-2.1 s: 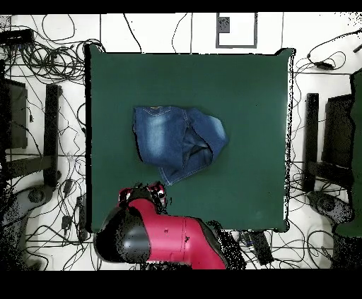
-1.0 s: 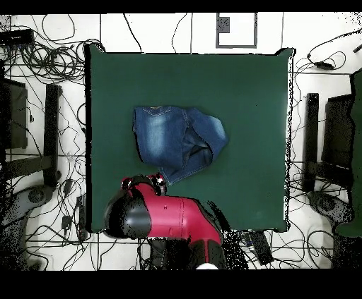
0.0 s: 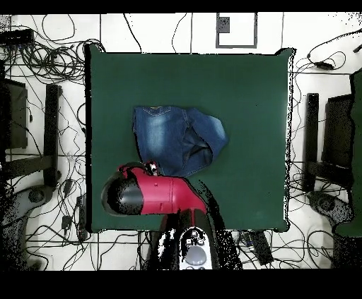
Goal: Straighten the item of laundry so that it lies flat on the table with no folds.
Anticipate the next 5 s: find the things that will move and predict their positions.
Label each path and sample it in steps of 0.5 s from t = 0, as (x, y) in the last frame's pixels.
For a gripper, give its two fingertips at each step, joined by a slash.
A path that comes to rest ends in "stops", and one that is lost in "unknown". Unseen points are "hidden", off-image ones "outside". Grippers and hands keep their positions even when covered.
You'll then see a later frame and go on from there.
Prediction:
gripper: (140, 163)/(152, 161) (140, 154)/(152, 153) (139, 145)/(151, 143) (139, 136)/(150, 134) (142, 125)/(153, 124) (141, 121)/(152, 120) (137, 123)/(149, 121) (134, 125)/(145, 124) (137, 129)/(148, 127) stops

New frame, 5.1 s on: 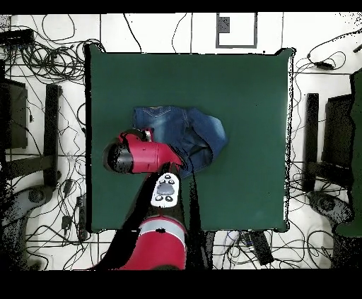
gripper: (140, 129)/(150, 128) (134, 134)/(145, 132) (132, 135)/(143, 134) (137, 136)/(147, 135) (139, 134)/(149, 133) (139, 133)/(149, 133) (142, 132)/(148, 132) (146, 132)/(146, 132) stops

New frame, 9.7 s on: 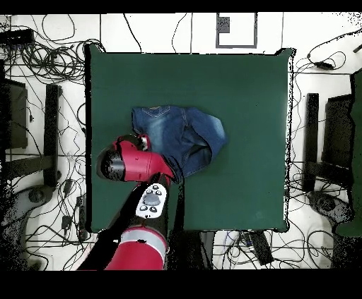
blue denim shorts: (177, 140) (175, 142) (175, 142) (174, 143) (174, 143) (174, 144) (174, 144) (174, 144) (173, 147) (168, 153) (164, 159)
gripper: (143, 133)/(143, 133) (141, 136)/(141, 136) (141, 135)/(141, 135) (143, 140)/(143, 140) (143, 142)/(143, 142) (143, 143)/(143, 143) (144, 142)/(144, 142) (144, 142)/(144, 142) (143, 148)/(143, 148) (143, 158)/(143, 158) (140, 166)/(140, 166)

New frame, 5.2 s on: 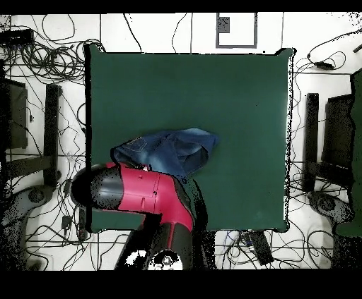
blue denim shorts: (163, 161) (163, 167) (160, 175) (165, 179) (171, 181) (182, 180) (190, 171) (189, 167) (188, 164) (181, 149) (176, 135)
gripper: (141, 169)/(141, 169) (146, 172)/(146, 172) (142, 198)/(142, 198) (153, 205)/(153, 205) (168, 210)/(168, 210) (193, 191)/(193, 191) (195, 182)/(195, 182) (187, 173)/(187, 173) (185, 167)/(185, 167) (172, 131)/(172, 131) (164, 106)/(164, 106)

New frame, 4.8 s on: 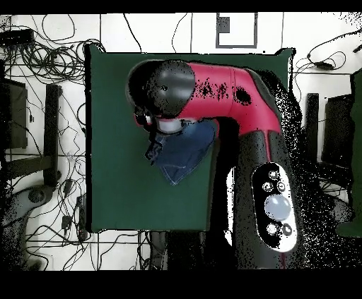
blue denim shorts: (177, 138) (175, 129) (175, 131) (169, 130) stops
gripper: (167, 117)/(167, 117) (166, 104)/(166, 104) (161, 106)/(175, 104) (159, 103)/(176, 101) (159, 102)/(176, 100) (159, 98)/(176, 96) (158, 106)/(174, 105) (162, 109)/(178, 108) (164, 108)/(179, 107) (161, 105)/(176, 104) (159, 107)/(173, 105)

